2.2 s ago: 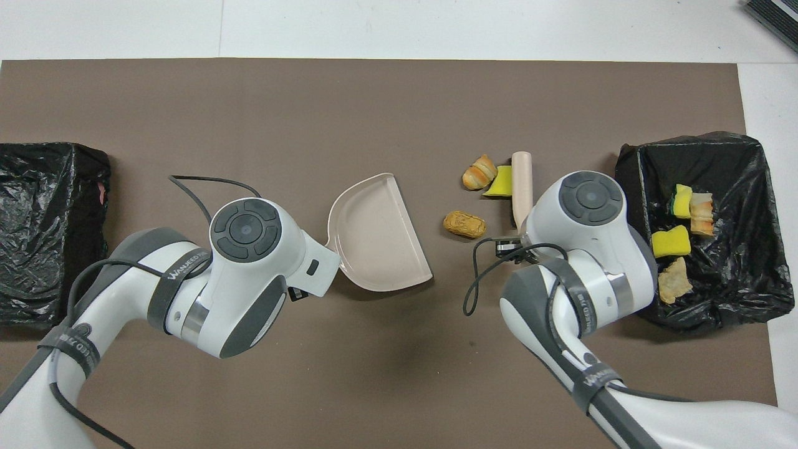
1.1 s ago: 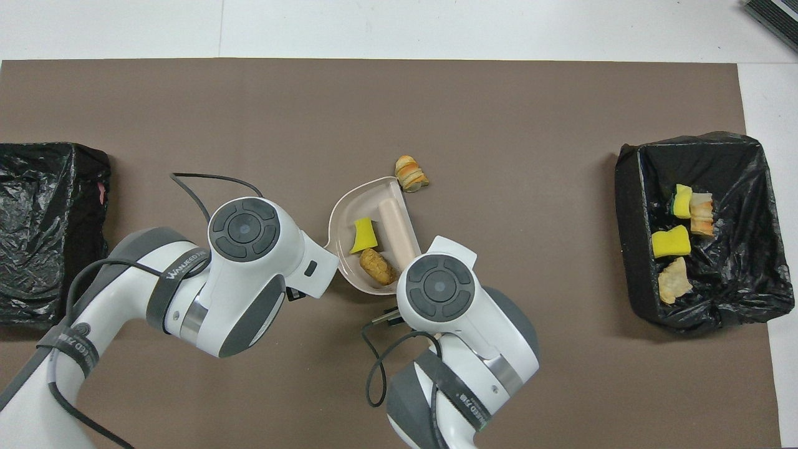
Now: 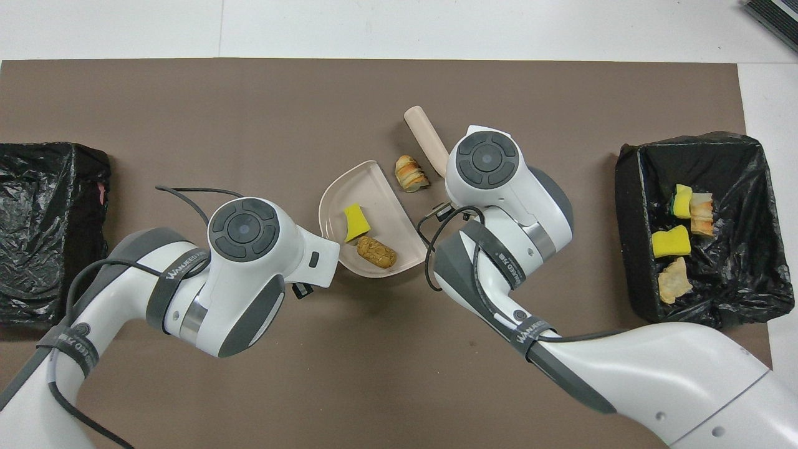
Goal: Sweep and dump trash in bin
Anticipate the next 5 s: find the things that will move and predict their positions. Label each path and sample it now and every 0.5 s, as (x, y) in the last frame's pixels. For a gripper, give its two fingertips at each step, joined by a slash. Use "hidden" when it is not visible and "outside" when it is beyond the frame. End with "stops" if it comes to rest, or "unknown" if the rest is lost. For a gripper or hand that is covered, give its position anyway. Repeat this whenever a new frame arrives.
beige dustpan: (359, 226) (358, 225) (357, 224) (351, 218) (306, 197) (206, 192) (90, 204) (2, 218) hidden hidden hidden
beige hand brush: (450, 171) (436, 208) (420, 240) (422, 240) (439, 250) (401, 297) (380, 329) (374, 344) (376, 340) stops
yellow sponge piece: (355, 222) (354, 221) (351, 221) (338, 216) (292, 194) (197, 188) hidden hidden hidden hidden hidden
striped croissant piece: (410, 173) (393, 196) (380, 212) hidden (320, 200) (227, 197) hidden hidden hidden (32, 242) (39, 240)
brown nugget: (375, 252) (375, 250) (373, 251) (365, 251) (323, 231) (224, 231) hidden hidden hidden (8, 275) (12, 281)
robot's left gripper: (297, 270)/(289, 257) (297, 270)/(289, 256) (297, 271)/(288, 257) (292, 266)/(283, 253) (249, 243)/(239, 229) (129, 239)/(121, 223) outside outside outside outside outside
robot's right gripper: (475, 189)/(465, 196) (480, 218)/(470, 225) (443, 270)/(433, 278) (460, 264)/(448, 271) (476, 284)/(462, 290) (415, 347)/(400, 349) (377, 380)/(363, 380) (382, 387)/(368, 387) (387, 381)/(374, 381) stops

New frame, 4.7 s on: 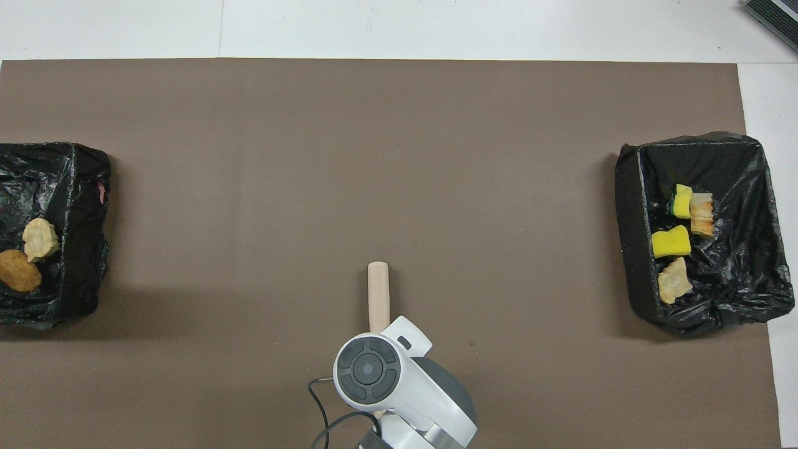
beige dustpan: hidden hidden (28, 153) (36, 148) (22, 150) hidden hidden (1, 175) (39, 142) (170, 137) (241, 140)
yellow sponge piece: hidden hidden (55, 145) (73, 141) (40, 136) hidden hidden hidden (1, 200) hidden hidden
robot's left gripper: outside outside outside outside outside outside outside outside outside (89, 207)/(72, 192) (290, 232)/(271, 225)
robot's right gripper: (389, 377)/(376, 378) (389, 374)/(370, 374) (404, 328)/(367, 325) (479, 272)/(428, 258) (570, 240)/(514, 223) (583, 229)/(525, 213) (655, 206)/(592, 194) (709, 197)/(640, 183) (720, 188)/(652, 172) (724, 186)/(655, 172) (735, 186)/(666, 171)

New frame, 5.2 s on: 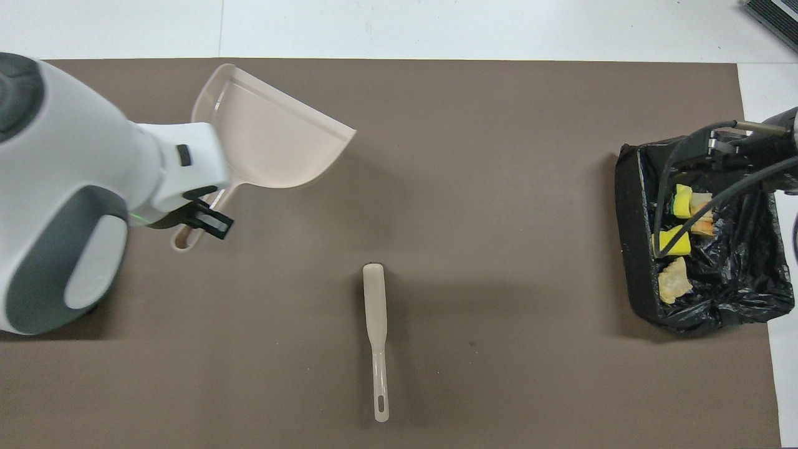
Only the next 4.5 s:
beige dustpan: (259, 141) (370, 156) (382, 173) stops
robot's left gripper: (334, 235)/(316, 231) (372, 221)/(355, 220) (389, 232)/(374, 233) (393, 228)/(364, 229) (358, 204)/(307, 207) (248, 197)/(193, 188) (184, 201)/(123, 192) (115, 214)/(40, 206) (50, 220)/outside (54, 209)/outside

